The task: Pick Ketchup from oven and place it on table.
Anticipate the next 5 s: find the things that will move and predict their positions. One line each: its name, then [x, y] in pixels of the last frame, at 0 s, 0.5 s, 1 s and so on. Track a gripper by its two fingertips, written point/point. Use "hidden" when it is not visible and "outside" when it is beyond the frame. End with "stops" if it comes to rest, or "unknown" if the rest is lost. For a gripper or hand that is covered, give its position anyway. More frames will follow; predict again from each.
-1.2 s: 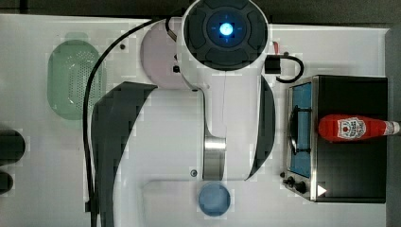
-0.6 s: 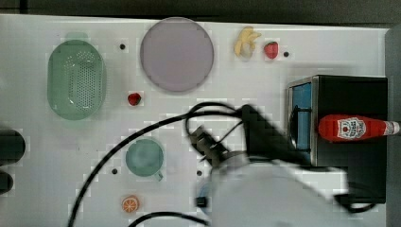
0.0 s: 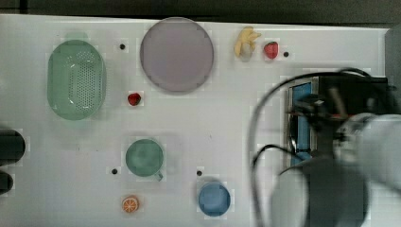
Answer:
red ketchup bottle: [356, 128] [356, 128] [356, 127] [353, 123] [359, 124] [365, 125] [329, 105] [288, 82] hidden [213, 108] [222, 130]
gripper: [320, 153]/[302, 113] [360, 163]/[351, 125] [367, 141]/[364, 107] [342, 140]/[341, 108] [354, 138]/[354, 111] [354, 137]/[353, 113] [352, 127]/[347, 102] [294, 96]/[278, 67] [210, 108]/[189, 91] [208, 126]/[191, 112] [220, 140]/[204, 125]

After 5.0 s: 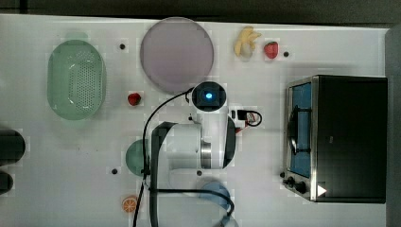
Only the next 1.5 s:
gripper: [220, 140]/[204, 126] [219, 142]/[200, 126] [222, 140]/[201, 120] [267, 89]/[236, 51]

